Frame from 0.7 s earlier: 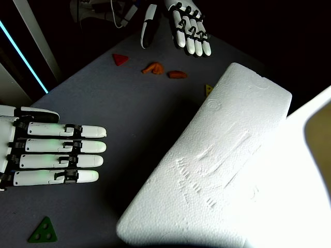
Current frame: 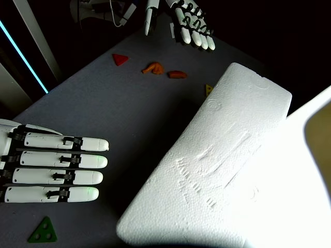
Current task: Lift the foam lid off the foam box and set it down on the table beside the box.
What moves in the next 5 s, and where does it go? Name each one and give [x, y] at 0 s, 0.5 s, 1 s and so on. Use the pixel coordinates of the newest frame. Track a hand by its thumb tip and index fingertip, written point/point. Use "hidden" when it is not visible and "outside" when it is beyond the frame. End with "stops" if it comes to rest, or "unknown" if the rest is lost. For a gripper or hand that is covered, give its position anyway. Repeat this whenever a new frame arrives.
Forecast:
white foam lid: [216, 161] [216, 161] [216, 161] [216, 161] [216, 161] [216, 161] [216, 161] [216, 161] [217, 157] [215, 144] [200, 125]
left robot hand: [63, 136]/[109, 145] [62, 158]/[97, 194] [62, 179]/[85, 243] [87, 194]/[99, 246] [110, 205]/[114, 247] [120, 206]/[129, 247] [127, 203]/[139, 247] [128, 207]/[137, 247] [127, 205]/[138, 247] [116, 188]/[141, 243] [89, 158]/[130, 225]
right robot hand: [147, 35]/[187, 43] [167, 42]/[222, 42] [187, 49]/[258, 41] [196, 56]/[264, 51] [204, 64]/[269, 62] [210, 73]/[269, 74] [210, 79]/[267, 81] [216, 79]/[266, 81] [218, 73]/[269, 73] [219, 59]/[273, 55] [214, 43]/[268, 33]

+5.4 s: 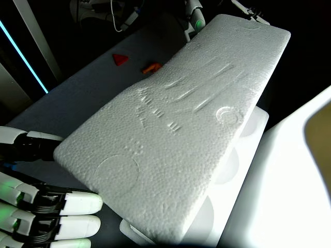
white foam lid: [182, 113] [169, 109] [156, 111] [143, 114] [130, 121] [123, 128] [123, 134] [126, 137] [128, 141] stops
left robot hand: [65, 142]/[102, 203] [56, 141]/[87, 193] [47, 138]/[76, 184] [39, 137]/[66, 177] [33, 140]/[61, 180] [33, 144]/[59, 188] [35, 149]/[61, 192] [35, 146]/[62, 188] [34, 140]/[62, 180] [63, 126]/[100, 151] [92, 112]/[139, 123]
right robot hand: [201, 32]/[257, 24] [191, 24]/[246, 17] [178, 28]/[230, 24] [165, 32]/[213, 33] [152, 37]/[197, 48] [145, 44]/[187, 58] [143, 50]/[184, 66] [145, 47]/[190, 61] [149, 39]/[199, 51] [153, 48]/[199, 54] [157, 56]/[200, 57]

